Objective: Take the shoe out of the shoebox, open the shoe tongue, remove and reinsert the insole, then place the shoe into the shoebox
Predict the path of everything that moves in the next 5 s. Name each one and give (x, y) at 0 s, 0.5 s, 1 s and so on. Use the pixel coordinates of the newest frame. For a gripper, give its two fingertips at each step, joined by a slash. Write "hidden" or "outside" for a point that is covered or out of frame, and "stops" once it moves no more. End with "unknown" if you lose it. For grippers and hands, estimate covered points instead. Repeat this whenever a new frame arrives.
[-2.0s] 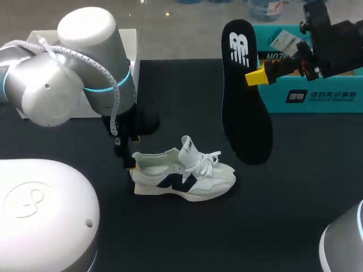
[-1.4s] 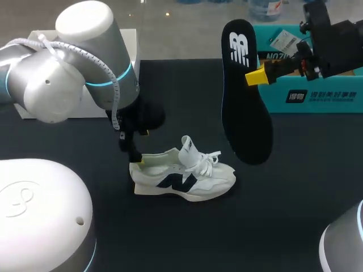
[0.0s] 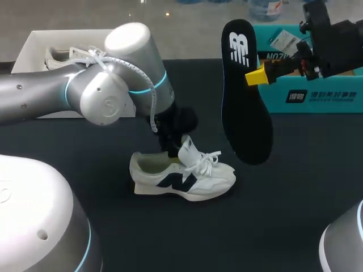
white sneaker: (183, 175) (183, 172) (183, 172) (181, 169) (179, 166) (177, 162) (171, 156) (173, 156) (182, 160) (189, 163) (191, 166)
robot's left gripper: (180, 149)/(178, 160) (180, 154)/(180, 156) (180, 154)/(180, 156) (180, 154)/(180, 156) (181, 155)/(180, 156) (175, 145)/(174, 146) (172, 140)/(171, 141) (174, 141)/(172, 141) (185, 144)/(184, 144) (195, 151)/(193, 151) (208, 151)/(193, 149)

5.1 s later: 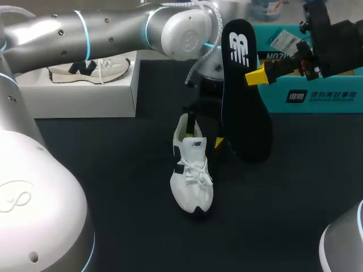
black and blue insole: (245, 95) (245, 95) (245, 95) (251, 89) (266, 91) (274, 91) (274, 85) (270, 79) (260, 72) (252, 76) (248, 76)
robot's left gripper: (212, 148)/(193, 145) (223, 123)/(192, 126) (219, 122)/(187, 127) (227, 112)/(196, 122) (233, 95)/(206, 115) (229, 84)/(208, 110) (228, 72)/(216, 100) (233, 69)/(224, 94) (240, 65)/(233, 89) (246, 74)/(242, 86) (248, 82)/(248, 83)
robot's right gripper: (247, 80)/(247, 80) (247, 80)/(247, 80) (247, 80)/(247, 80) (247, 79)/(247, 79) (271, 69)/(271, 69) (282, 66)/(282, 66) (280, 67)/(280, 67) (282, 60)/(282, 60) (266, 51)/(266, 52) (253, 55)/(253, 56) (252, 57)/(252, 58)

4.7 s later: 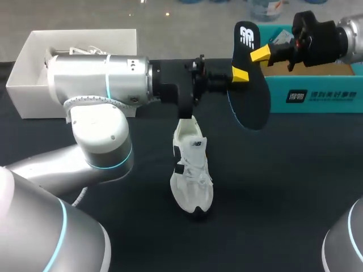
black and blue insole: (249, 79) (247, 75) (235, 75) (228, 75) (223, 75) (223, 73) (224, 68) (221, 66) (218, 67) (219, 66) (223, 68)
robot's left gripper: (247, 77)/(245, 83) (246, 81)/(246, 83) (234, 74)/(233, 76) (229, 75)/(228, 77) (220, 75)/(220, 77) (222, 76)/(222, 78) (222, 66)/(222, 68) (217, 66)/(217, 69) (215, 68)/(216, 70) (218, 66)/(218, 67) (222, 63)/(222, 63)
robot's right gripper: (251, 59)/(251, 59) (258, 48)/(257, 54) (283, 60)/(277, 79) (296, 64)/(292, 83) (296, 69)/(290, 92) (295, 81)/(289, 105) stops

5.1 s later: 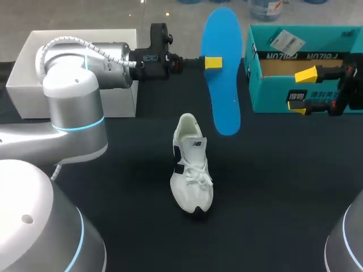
black and blue insole: (223, 69) (225, 82) (228, 86) (231, 89) (232, 92) (231, 93) (229, 92) (226, 92) (225, 92) stops
robot's left gripper: (221, 63)/(221, 63) (223, 70)/(222, 68) (224, 76)/(224, 74) (228, 78)/(228, 76) (230, 79)/(230, 77) (230, 81)/(230, 79) (226, 79)/(226, 77) (224, 77)/(224, 75) (222, 78)/(222, 76) stops
robot's right gripper: (295, 81)/(289, 105) (295, 81)/(289, 105) (291, 80)/(287, 105) (269, 57)/(281, 86) (259, 50)/(285, 74) (241, 52)/(274, 68) (223, 47)/(262, 54) (215, 52)/(256, 47) (208, 55)/(249, 51) (209, 55)/(249, 52) (217, 48)/(257, 54)

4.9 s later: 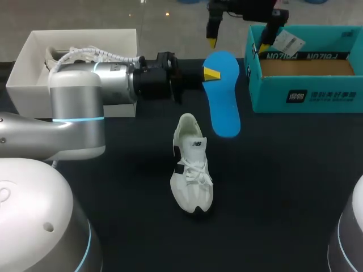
black and blue insole: (223, 93) (221, 92) (219, 91) (218, 91) (216, 90) (215, 90) (215, 86) (213, 74) (211, 66) stops
robot's left gripper: (220, 79)/(220, 77) (218, 78)/(218, 76) (217, 77)/(216, 75) (215, 77)/(215, 75) (214, 75)/(214, 73) (214, 75)/(214, 73) (211, 73)/(211, 72) (212, 66)/(212, 66) (211, 65)/(211, 65) (208, 69)/(208, 70) (209, 70)/(209, 73)
robot's right gripper: (214, 47)/(254, 51) (227, 55)/(262, 65) (236, 57)/(263, 74) (244, 68)/(260, 87) (253, 67)/(254, 89) (257, 78)/(254, 99) stops

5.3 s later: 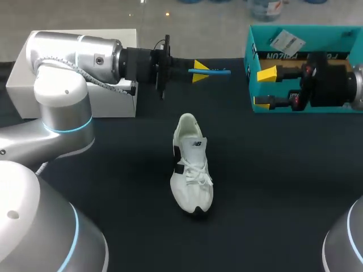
black and blue insole: (210, 71) (209, 72) (210, 75) (212, 76) (218, 77) (225, 78) (228, 77) (230, 77) (233, 75) (230, 66) (227, 59)
robot's left gripper: (209, 71)/(209, 74) (208, 70)/(208, 73) (209, 78)/(209, 80) (209, 76)/(209, 77) (217, 76)/(217, 77) (224, 80)/(224, 82) (227, 78)/(227, 80) (226, 74)/(225, 83) (206, 70)/(202, 92) (183, 70)/(176, 90) (150, 63)/(143, 81)
robot's right gripper: (257, 79)/(254, 100) (257, 79)/(254, 100) (257, 79)/(254, 100) (258, 77)/(254, 98) (246, 71)/(244, 93) (238, 77)/(237, 88) (232, 81)/(231, 88) (232, 82)/(232, 83) (237, 83)/(237, 84) (236, 78)/(236, 80) (228, 64)/(228, 65)

